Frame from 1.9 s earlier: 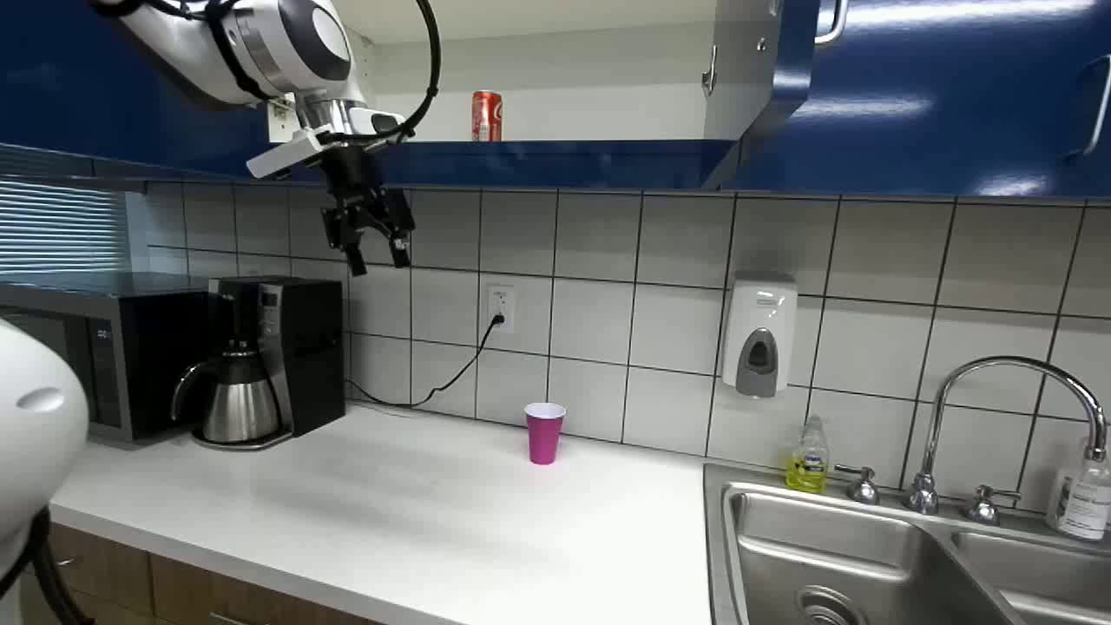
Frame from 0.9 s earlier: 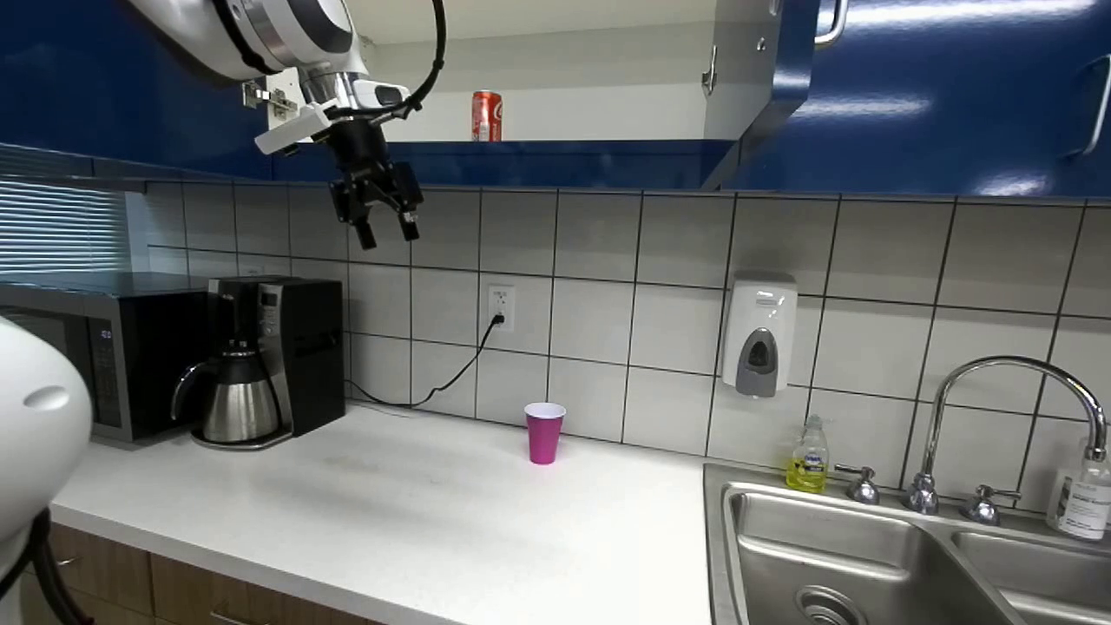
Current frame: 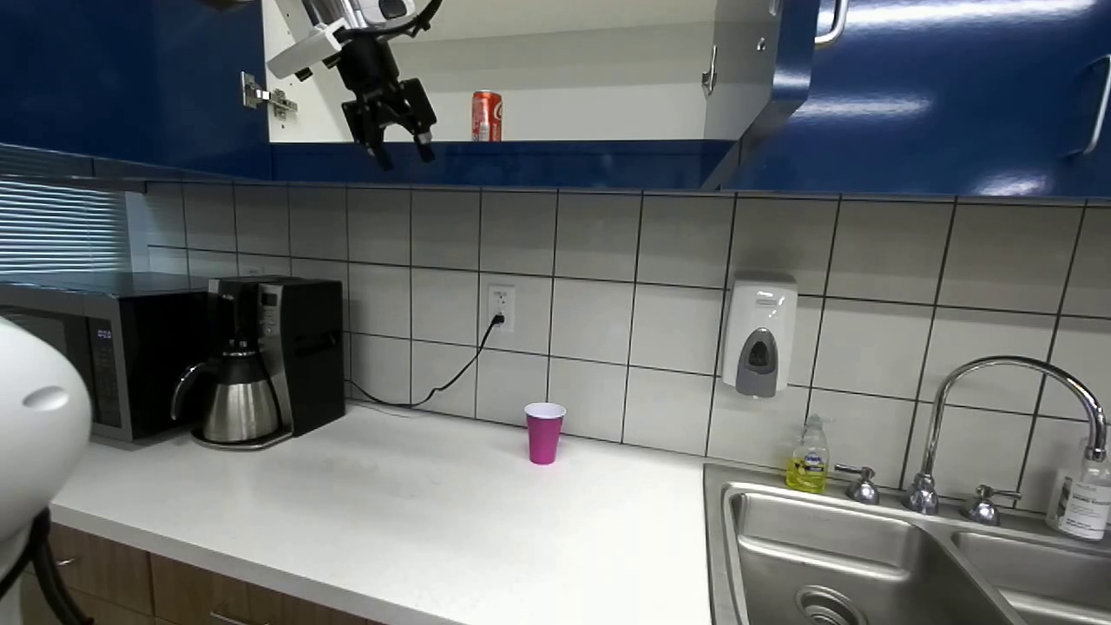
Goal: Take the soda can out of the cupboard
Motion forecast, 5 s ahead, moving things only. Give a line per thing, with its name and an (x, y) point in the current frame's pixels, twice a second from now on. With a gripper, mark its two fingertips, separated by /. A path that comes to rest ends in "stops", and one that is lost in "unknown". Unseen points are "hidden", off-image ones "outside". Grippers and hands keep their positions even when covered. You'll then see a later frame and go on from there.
red soda can: (486, 118) (486, 118) (486, 118) (486, 118) (486, 118) (486, 118) (486, 118) (486, 118) (484, 118) (480, 117) (471, 100)
gripper: (430, 162)/(390, 172) (446, 115)/(406, 127) (461, 96)/(423, 109) (480, 99)/(443, 111) (489, 106)/(453, 116) (492, 113)/(457, 121) (491, 117)/(457, 125) (495, 124)/(462, 130) (498, 128)/(472, 133) (494, 130)/(472, 134) (482, 110)/(459, 114)

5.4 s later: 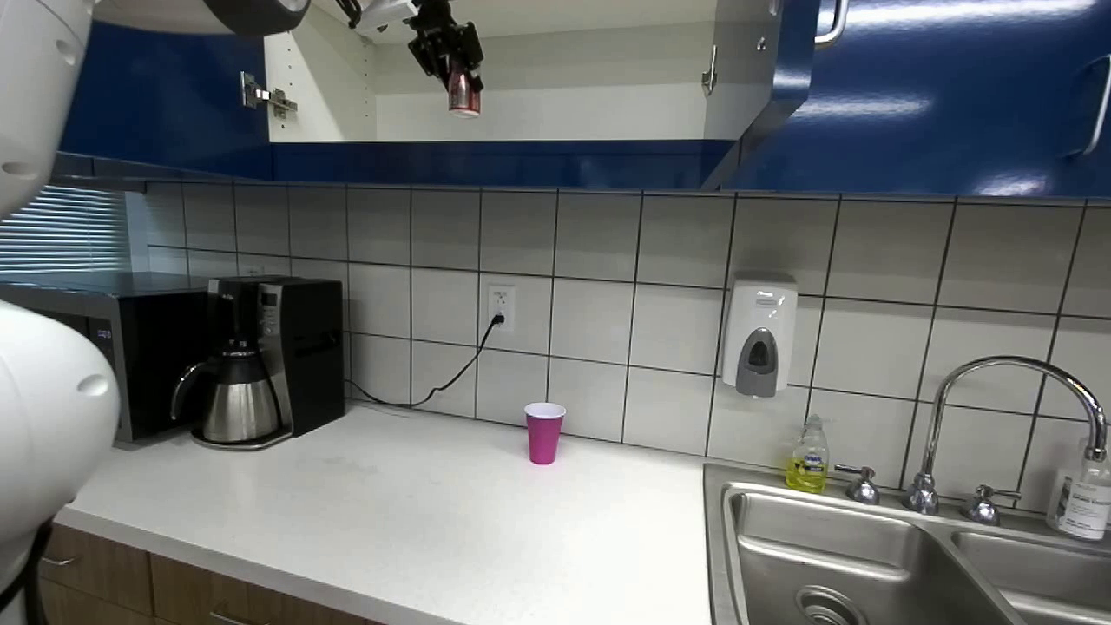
red soda can: (464, 87) (446, 77) (425, 81) (405, 115) (403, 182) (416, 256) (429, 327) (440, 375) (448, 416) (448, 438) (448, 461)
gripper: (479, 90)/(456, 95) (466, 70)/(442, 77) (442, 74)/(416, 84) (423, 112)/(395, 120) (425, 183)/(397, 189) (435, 272)/(407, 274) (445, 334)/(419, 333) (454, 388)/(428, 386) (461, 421)/(436, 419) (460, 439)/(435, 436) (461, 465)/(437, 461)

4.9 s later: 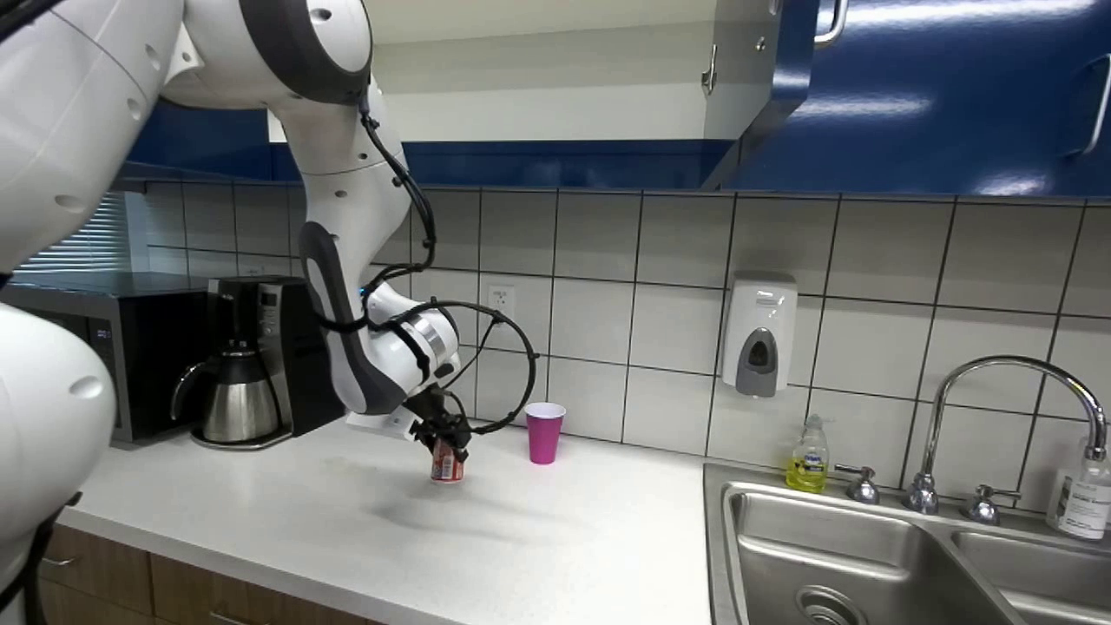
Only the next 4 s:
gripper: (462, 457)/(437, 455) (462, 472)/(439, 468) (466, 462)/(444, 457) (464, 469)/(442, 464) (465, 473)/(438, 466) (468, 462)/(434, 454) (459, 447)/(424, 438) (447, 430)/(411, 422) (428, 388)/(391, 383)

